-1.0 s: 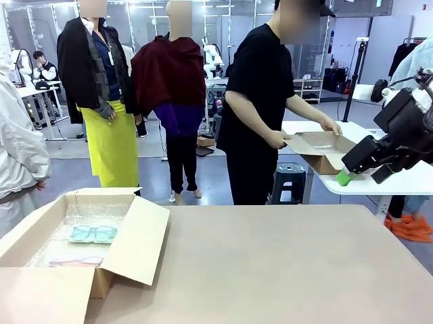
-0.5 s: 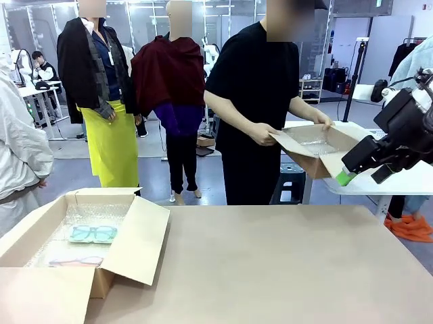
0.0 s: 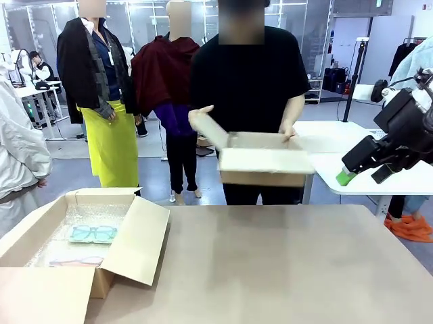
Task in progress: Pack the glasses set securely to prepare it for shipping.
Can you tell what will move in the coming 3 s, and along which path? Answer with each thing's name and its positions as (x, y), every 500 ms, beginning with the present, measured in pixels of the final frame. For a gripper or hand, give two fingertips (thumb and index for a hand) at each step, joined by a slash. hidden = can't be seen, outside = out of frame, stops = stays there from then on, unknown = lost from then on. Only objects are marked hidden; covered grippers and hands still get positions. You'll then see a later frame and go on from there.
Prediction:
open cardboard box lined with bubble wrap: (260, 157) (243, 183) (225, 209) (207, 235) stops
human hand on the left: (213, 107)/(201, 127) (198, 133)/(189, 144) (184, 160)/(177, 162) (169, 186)/(164, 180) (211, 188)/(205, 189) (251, 186)/(244, 192) (289, 178)/(278, 184)
human hand on the right: (283, 141)/(295, 141) (273, 157)/(283, 157) (262, 172)/(271, 174) (251, 188)/(258, 190) (275, 176)/(279, 179) (290, 169)/(291, 173) outside
robot's left gripper: outside outside (12, 161)/(10, 167) (43, 165)/(46, 150) (78, 189)/(80, 165) (85, 197)/(85, 175) (85, 197)/(85, 174)

